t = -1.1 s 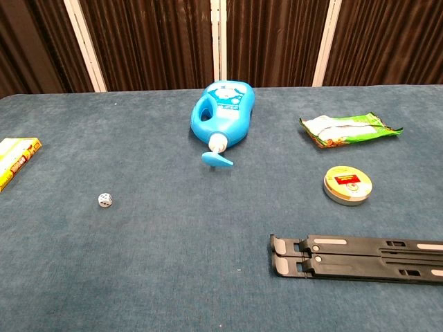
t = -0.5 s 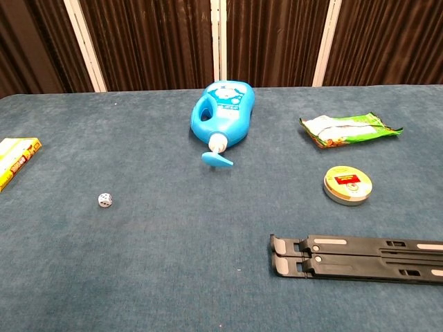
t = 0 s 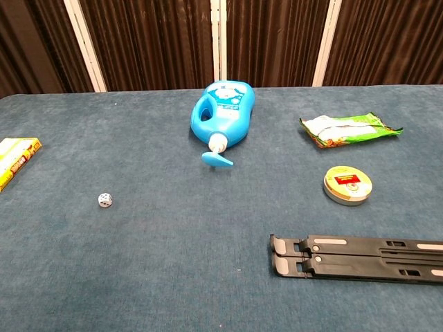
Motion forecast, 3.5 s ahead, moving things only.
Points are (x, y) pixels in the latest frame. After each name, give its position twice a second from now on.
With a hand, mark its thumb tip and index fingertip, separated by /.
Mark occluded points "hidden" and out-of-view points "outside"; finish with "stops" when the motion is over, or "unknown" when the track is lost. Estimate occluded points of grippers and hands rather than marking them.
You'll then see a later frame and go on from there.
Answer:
small white die: (105, 201) (105, 201) (105, 201) (105, 201) (105, 201) (110, 181) (132, 164) (152, 172)
robot hand: outside (58, 186)/(69, 158) (72, 192)/(81, 167) (96, 202)/(101, 182) (102, 207)/(107, 191) (107, 187)/(113, 174) (111, 140)/(122, 111) (104, 103)/(123, 52)

